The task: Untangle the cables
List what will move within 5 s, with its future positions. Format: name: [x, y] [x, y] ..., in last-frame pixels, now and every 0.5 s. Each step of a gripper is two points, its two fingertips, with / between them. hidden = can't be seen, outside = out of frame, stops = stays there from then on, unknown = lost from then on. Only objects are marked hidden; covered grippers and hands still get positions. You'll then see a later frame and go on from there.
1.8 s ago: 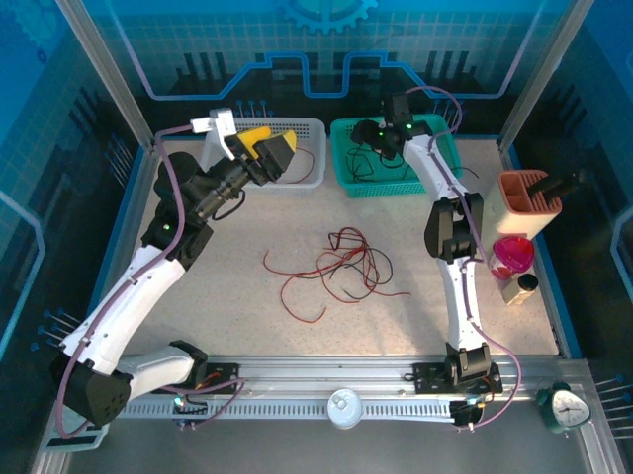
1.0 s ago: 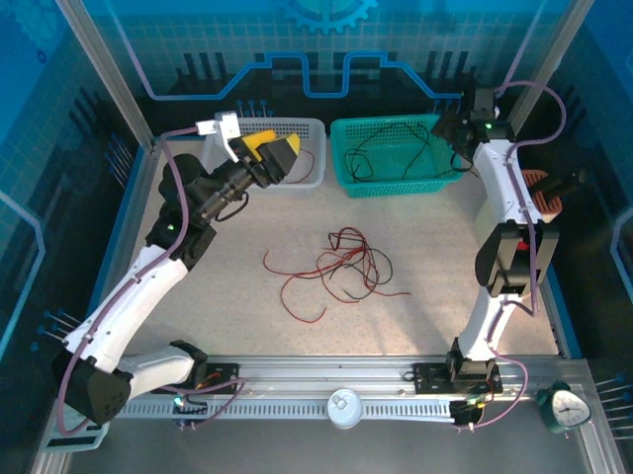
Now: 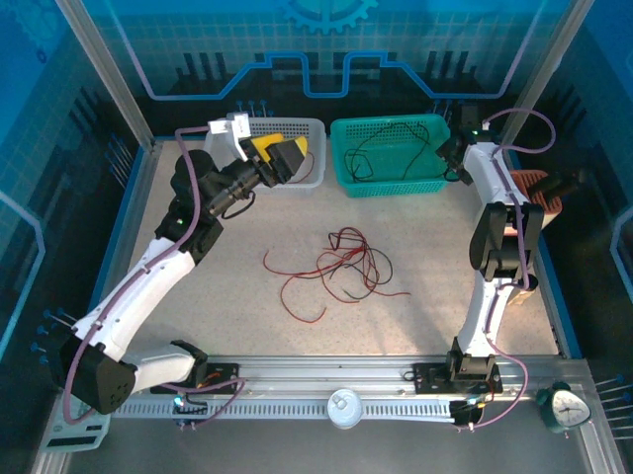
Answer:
long black cable: [398, 153] [398, 153] [394, 151] [391, 149] [389, 148] stops
robot's left gripper: [282, 136]/[304, 139] [282, 136]/[304, 139] [283, 137]/[305, 139] [286, 139]/[308, 141] [288, 140]/[310, 142] [289, 140]/[311, 142] [290, 141]/[312, 143] [291, 142]/[313, 143] [292, 142]/[314, 144] [288, 144]/[310, 146] [277, 164]/[300, 164]
robot's right gripper: [449, 156]/[466, 174] [446, 162]/[463, 183] [445, 162]/[459, 183] [438, 160]/[447, 174] [442, 144]/[457, 169] [449, 158]/[458, 182] [455, 159]/[459, 174] [458, 162]/[458, 163] [436, 123]/[436, 123] [385, 147]/[386, 148] [381, 135]/[403, 148]

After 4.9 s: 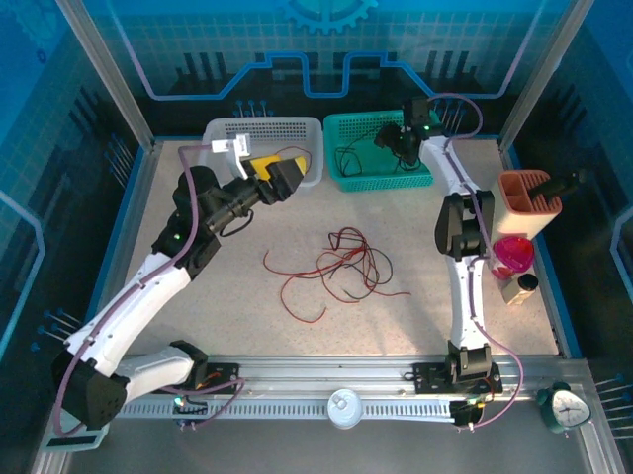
red cable: [340, 270] [340, 270] [340, 270] [340, 270] [340, 270] [340, 270] [340, 270] [340, 270] [322, 237] [326, 195] [326, 190]
black cable: [347, 270] [347, 270] [347, 270] [347, 270] [347, 270] [347, 270] [347, 270] [347, 270] [326, 251] [332, 224] [330, 226]
long red cable: [303, 281] [303, 281] [303, 281] [303, 281] [303, 281] [303, 281] [303, 281] [303, 281] [294, 268] [308, 234] [310, 231]
red cable: [363, 260] [363, 260] [363, 260] [363, 260] [363, 260] [363, 260] [363, 260] [363, 260] [351, 258] [357, 245] [356, 247]
black cable: [357, 261] [357, 261] [357, 261] [357, 261] [357, 261] [357, 261] [357, 261] [357, 261] [347, 255] [352, 239] [348, 243]
robot's left gripper: [280, 158]/[303, 159] [267, 166]/[289, 166] [267, 171]/[289, 169] [254, 196]/[278, 190] [235, 210]/[258, 195] [233, 210]/[256, 195] [234, 210]/[256, 195] [235, 211]/[257, 195] [237, 210]/[259, 195] [250, 194]/[268, 184] [259, 182]/[277, 175]
robot's right gripper: [379, 143]/[399, 155] [390, 99]/[416, 111] [392, 92]/[418, 101] [351, 168]/[375, 170] [329, 244]/[348, 236] [325, 258]/[337, 249] [328, 258]/[336, 252] [331, 258]/[336, 254] [324, 230]/[325, 230] [341, 180]/[341, 179] [343, 178]/[344, 178]

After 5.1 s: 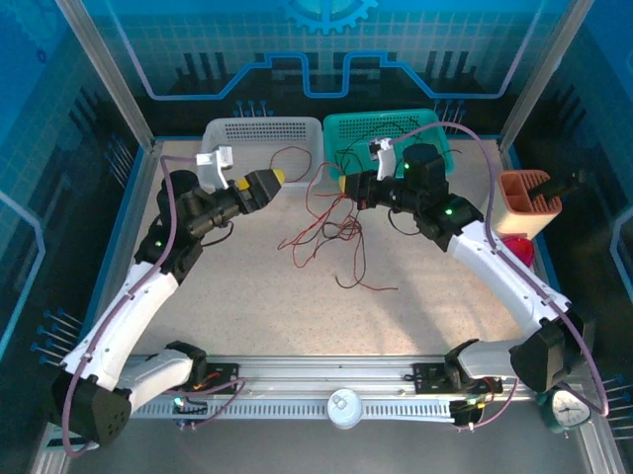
red cable: [325, 192] [325, 182] [324, 181] [322, 184] [320, 183] [311, 164] [316, 136] [314, 129] [311, 130] [309, 131] [306, 129]
black cable: [329, 228] [329, 220] [326, 228] [329, 235] [327, 240] [316, 233] [307, 202] [304, 208] stops
long red cable: [310, 232] [311, 229] [308, 237] [312, 246] [313, 251] [308, 257] [301, 242] [313, 284] stops
red cable: [355, 248] [352, 230] [346, 232] [347, 238] [349, 242] [349, 245] stops
black cable: [346, 245] [348, 232] [345, 238] [347, 244] [349, 248] [350, 252] [345, 247] stops
robot's left gripper: [264, 180]/[282, 174] [293, 176]/[302, 164] [320, 176]/[326, 154] [312, 160]/[316, 144] [303, 156]/[306, 146] [308, 122]/[308, 122] [325, 90]/[325, 90] [320, 79]/[320, 78] [318, 90]/[318, 89] [307, 85]/[307, 84] [307, 90]/[307, 90]
robot's right gripper: [342, 180]/[342, 180] [339, 168]/[340, 168] [331, 174]/[332, 174] [337, 185]/[337, 185] [339, 190]/[340, 189] [336, 200]/[353, 190] [344, 203]/[364, 196] [344, 203]/[362, 195] [320, 214]/[337, 206] [290, 206]/[311, 207] [281, 191]/[289, 192]

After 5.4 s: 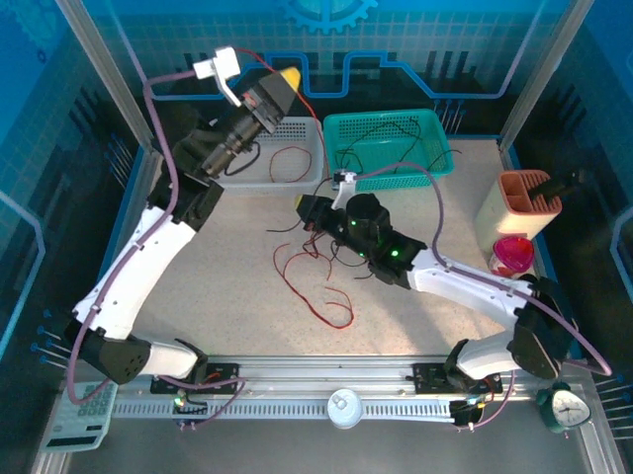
red cable: [304, 119] [284, 113] [283, 99] [267, 105] [251, 112] [235, 118] [244, 114] [250, 114] [249, 135] [248, 156] [250, 154]
black cable: [315, 214] [373, 216] [386, 200] [391, 202] [396, 204] [401, 205] [396, 198] [391, 188] [380, 166] [370, 144] [371, 147]
robot's left gripper: [294, 71]/[294, 71] [232, 17]/[232, 17] [209, 7]/[210, 7] [195, 6]/[195, 5] [208, 9]/[208, 9] [223, 36]/[224, 36] outside [243, 85]/[246, 84] [241, 107]/[246, 104] [232, 117]/[258, 105] [241, 102]/[268, 92]
robot's right gripper: [298, 198]/[299, 198] [363, 198]/[363, 199] [374, 175]/[375, 175] [396, 176]/[397, 176] [394, 179]/[395, 179] [390, 178]/[391, 178] [384, 178]/[385, 178] [373, 158]/[374, 158] [357, 114]/[358, 114] [358, 94]/[359, 94] [358, 105]/[359, 105]

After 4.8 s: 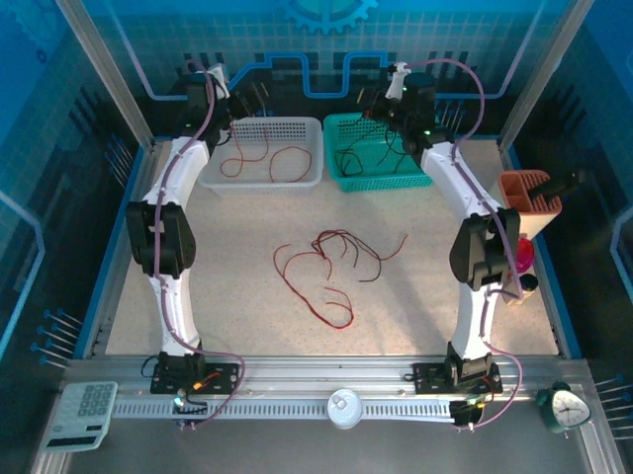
long red cable: [313, 286] [313, 286] [313, 286] [313, 286] [313, 286] [313, 286] [313, 286] [313, 286] [314, 284] [318, 279] [340, 277]
red cable: [354, 245] [354, 245] [354, 245] [354, 245] [354, 245] [354, 245] [354, 245] [354, 245] [352, 235] [345, 209] [343, 163]
black cable: [352, 251] [352, 251] [352, 251] [352, 251] [352, 251] [352, 251] [352, 251] [352, 251] [350, 242] [343, 220] [339, 173]
robot's left gripper: [235, 103]/[261, 91] [247, 109]/[276, 101] [243, 140]/[275, 142] [240, 132]/[274, 134] [245, 133]/[280, 132] [245, 158]/[278, 151] [244, 192]/[266, 177] [241, 198]/[260, 180] [241, 197]/[260, 179] [245, 193]/[261, 174] [256, 175]/[267, 158]
robot's right gripper: [360, 95]/[361, 96] [357, 120]/[358, 121] [359, 138]/[367, 140] [363, 142]/[385, 150] [363, 126]/[386, 134] [336, 142]/[361, 144] [321, 209]/[344, 204] [312, 249]/[326, 243] [315, 246]/[317, 245] [321, 198]/[322, 198] [343, 157]/[343, 157]

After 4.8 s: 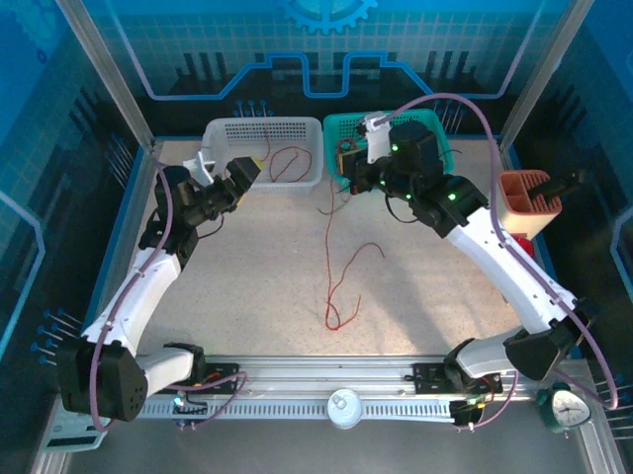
red cable: [346, 165] [338, 159] [341, 149] [341, 141] [340, 133] [340, 129] [340, 129] [346, 146] [360, 187] [305, 201] [338, 186]
black cable: [342, 177] [335, 168] [339, 163] [338, 157] [338, 151] [337, 148] [338, 147] [346, 158] [355, 179] [308, 173] [332, 151]
robot's left gripper: [248, 183]/[261, 165] [277, 172]/[288, 158] [282, 173]/[291, 159] [294, 189]/[301, 179] [317, 196]/[321, 187] [327, 201]/[330, 190] [332, 199]/[333, 193] [333, 196]/[333, 196] [314, 161]/[314, 161] [309, 125]/[309, 124] [305, 101]/[305, 101]
robot's right gripper: [343, 159]/[344, 158] [343, 144]/[343, 144] [343, 134]/[344, 134] [342, 116]/[342, 116] [342, 111]/[343, 111] [342, 111]/[342, 111] [342, 110]/[342, 110] [347, 123]/[347, 123] [368, 171]/[370, 172] [369, 186]/[385, 186] [349, 201]/[370, 199]

